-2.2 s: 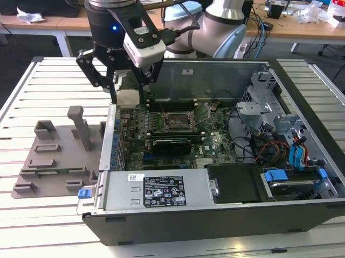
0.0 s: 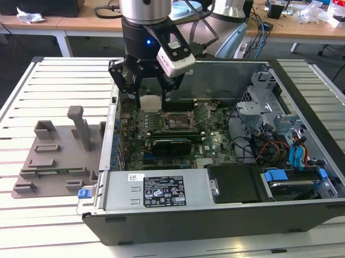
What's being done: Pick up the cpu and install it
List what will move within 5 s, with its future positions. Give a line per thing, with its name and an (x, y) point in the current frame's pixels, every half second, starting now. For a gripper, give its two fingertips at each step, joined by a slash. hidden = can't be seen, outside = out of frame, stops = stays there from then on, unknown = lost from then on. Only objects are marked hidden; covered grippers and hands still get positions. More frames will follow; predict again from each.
square silver CPU: (150, 103) (153, 104) (156, 106) (159, 108) (162, 109) (164, 110) (167, 111) (169, 112) (173, 111) (176, 111) (179, 111)
gripper: (161, 105)/(140, 106) (164, 106)/(143, 108) (167, 107)/(146, 109) (170, 109)/(149, 111) (172, 110)/(151, 112) (174, 112)/(154, 114) (176, 114)/(157, 115) (178, 114)/(159, 115) (182, 112)/(163, 114) (185, 112)/(167, 113) (188, 112)/(170, 114)

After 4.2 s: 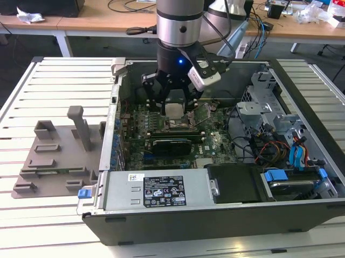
square silver CPU: (174, 111) (177, 111) (181, 111) (182, 111) (184, 111) (185, 111) stops
gripper: (183, 112)/(165, 113) (186, 112)/(168, 113) (189, 113)/(171, 114) (192, 113)/(174, 115) (193, 113)/(176, 114) (194, 112)/(176, 113) (194, 113)/(177, 115) stops

